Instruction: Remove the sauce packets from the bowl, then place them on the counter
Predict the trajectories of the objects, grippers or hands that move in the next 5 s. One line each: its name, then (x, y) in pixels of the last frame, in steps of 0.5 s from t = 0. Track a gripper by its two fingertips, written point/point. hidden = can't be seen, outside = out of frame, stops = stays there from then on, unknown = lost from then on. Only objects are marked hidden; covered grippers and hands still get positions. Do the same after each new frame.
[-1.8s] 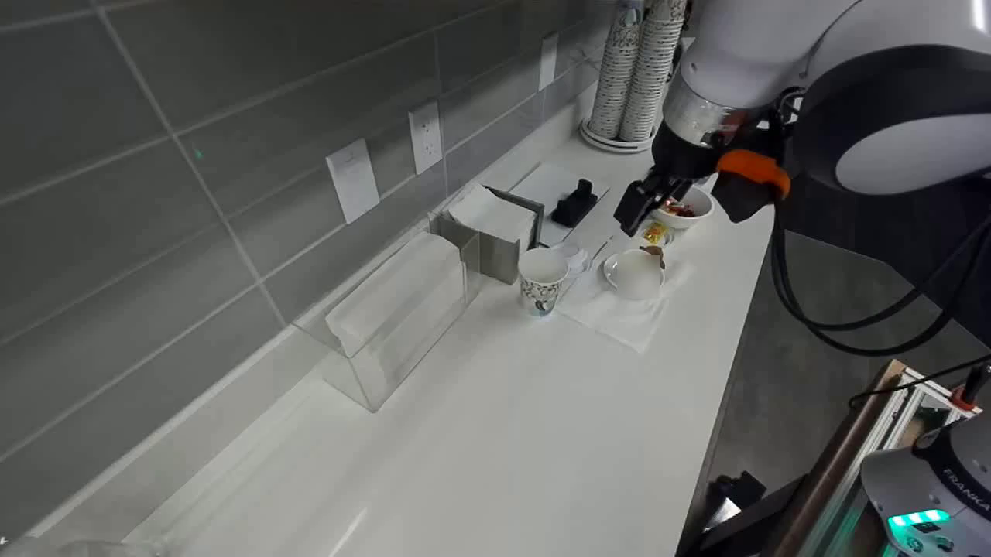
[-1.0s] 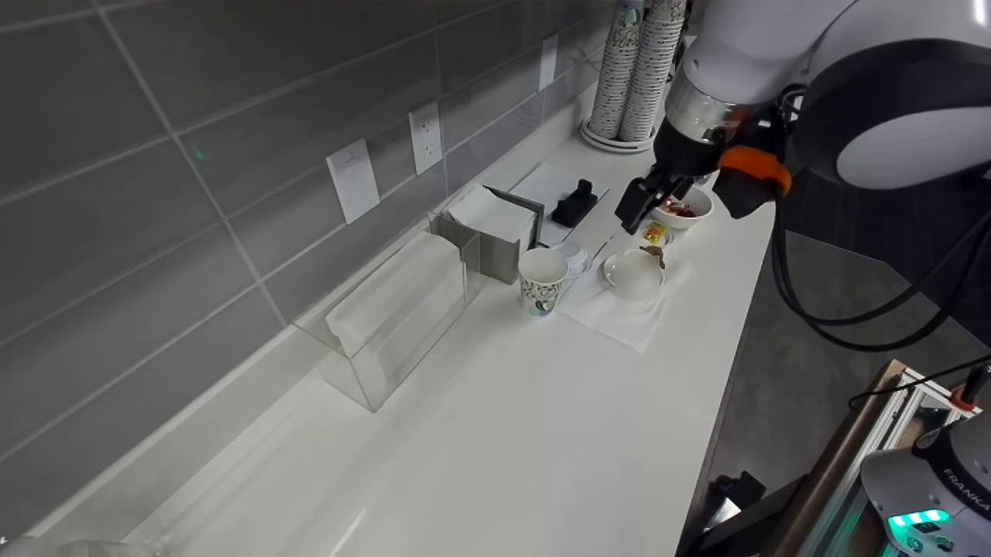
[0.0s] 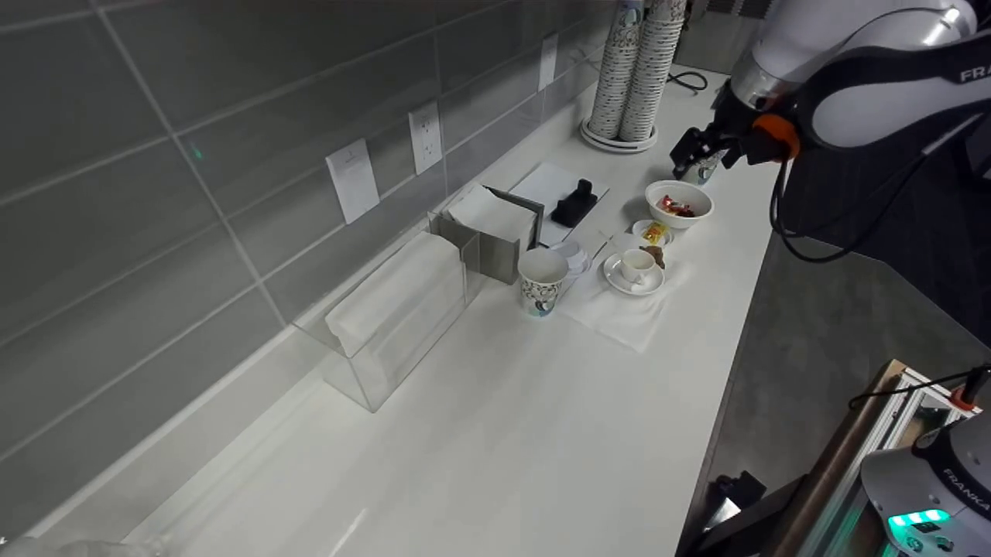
gripper: (723, 163)/(678, 174) (728, 161)/(686, 169) (728, 168)/(688, 175) (727, 167)/(687, 175) (726, 177)/(686, 182) (710, 185)/(673, 191) (692, 193)/(665, 197) (681, 200)/(656, 202) (677, 197)/(656, 198) stops

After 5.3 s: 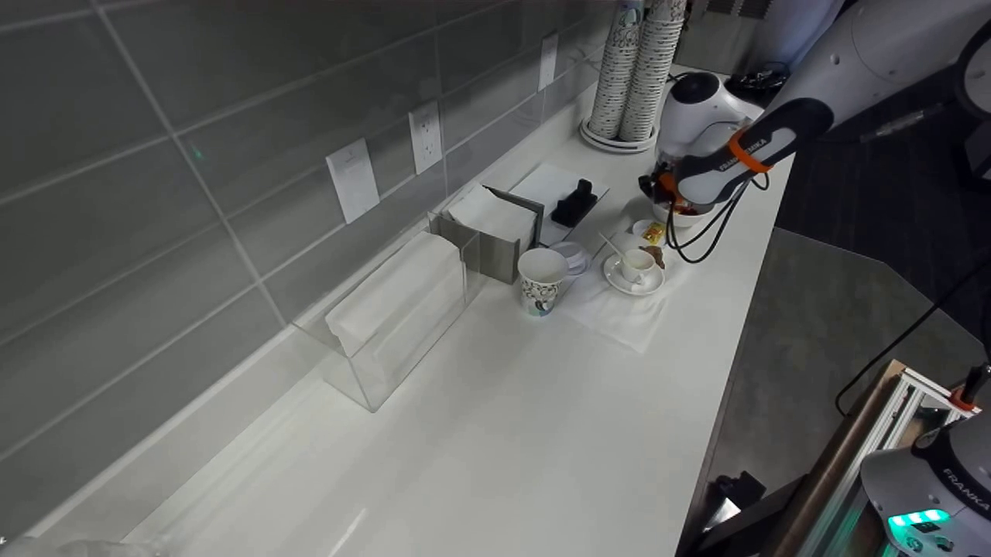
gripper: (672, 197)/(657, 199) (674, 197)/(659, 200) (676, 196)/(662, 199) (679, 190)/(666, 193) (677, 191)/(670, 193) (673, 189)/(666, 191) (673, 196)/(666, 199) (672, 197)/(664, 201) (673, 198)/(669, 200) (673, 199)/(673, 199) (676, 190)/(676, 190)

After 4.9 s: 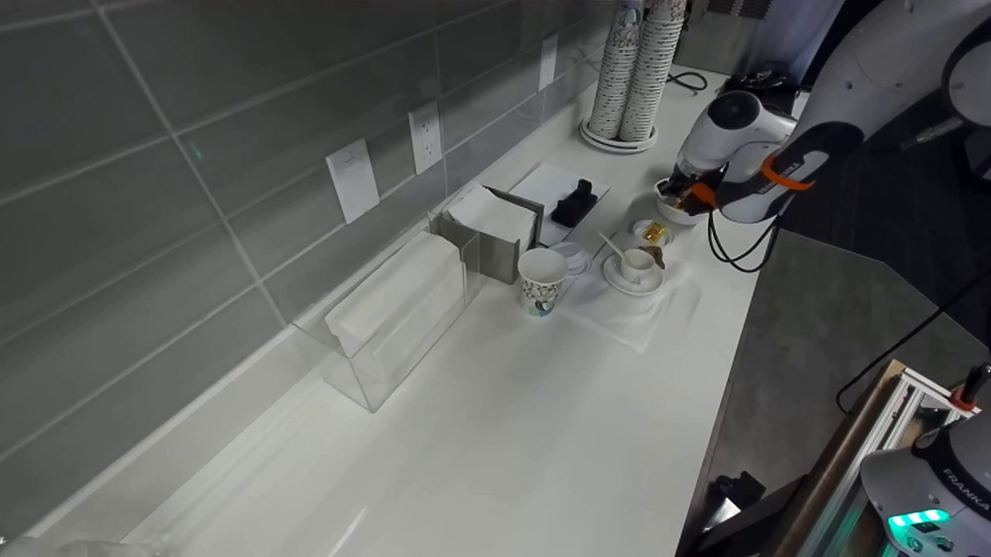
red sauce packet: (680, 200) (681, 197) (682, 194) (677, 187) (666, 182) (659, 200) (652, 216) (644, 226) stops
gripper: (675, 192)/(675, 192) (679, 183)/(679, 183) (683, 182)/(682, 182) (681, 170)/(681, 170) (672, 165)/(672, 165) (672, 182)/(672, 182) (655, 199)/(655, 199) (654, 210)/(653, 210) (667, 204)/(648, 201) (704, 187)/(665, 179) (719, 185)/(681, 172)

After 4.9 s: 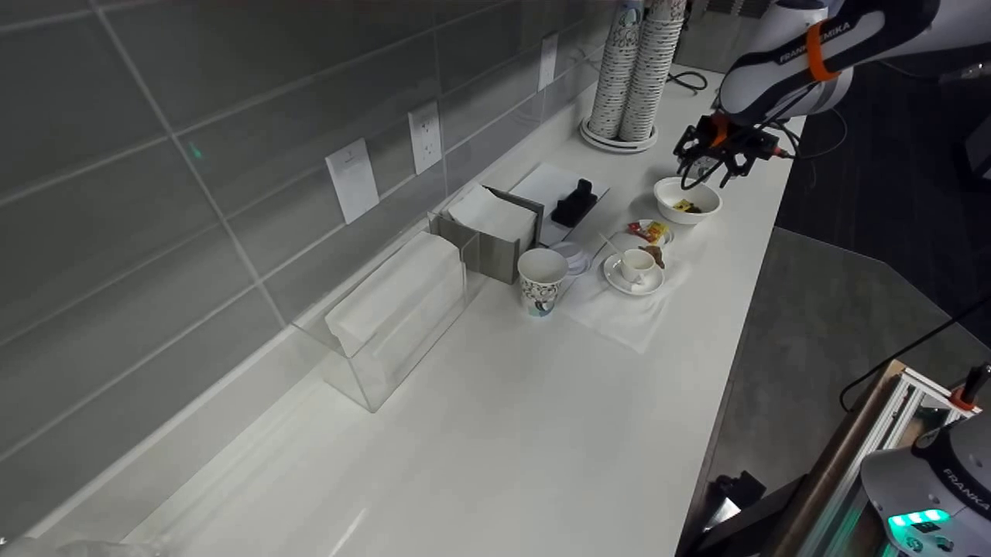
yellow sauce packet: (686, 207) (686, 207) (686, 207) (686, 207) (686, 207) (685, 207) (681, 204) (675, 198) (670, 191) (668, 189) (665, 183)
gripper: (720, 184)/(681, 172) (700, 198)/(673, 185) (676, 202)/(668, 198) (674, 207)/(670, 205) (677, 213)/(667, 208) (676, 213)/(667, 208) (671, 210)/(671, 210) (672, 199)/(671, 198) (668, 187)/(668, 187) stops

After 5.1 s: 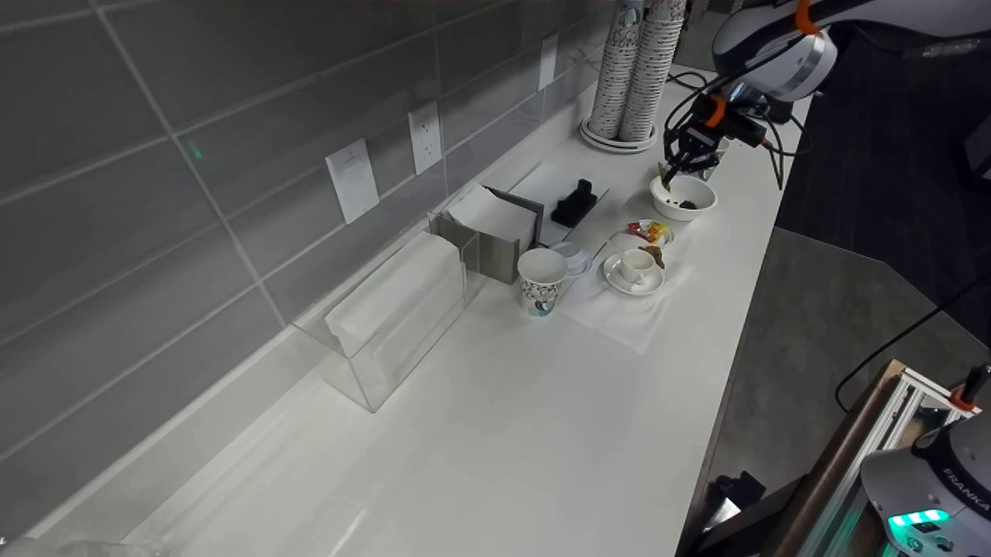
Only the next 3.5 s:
yellow sauce packet: (664, 181) (642, 190) (639, 207) (646, 218) stops
gripper: (666, 182)/(666, 182) (648, 199)/(648, 199) (649, 217)/(649, 217) (655, 223)/(655, 223) (666, 226)/(648, 223) (692, 186)/(654, 184) (707, 156)/(669, 156) (722, 154)/(690, 159)

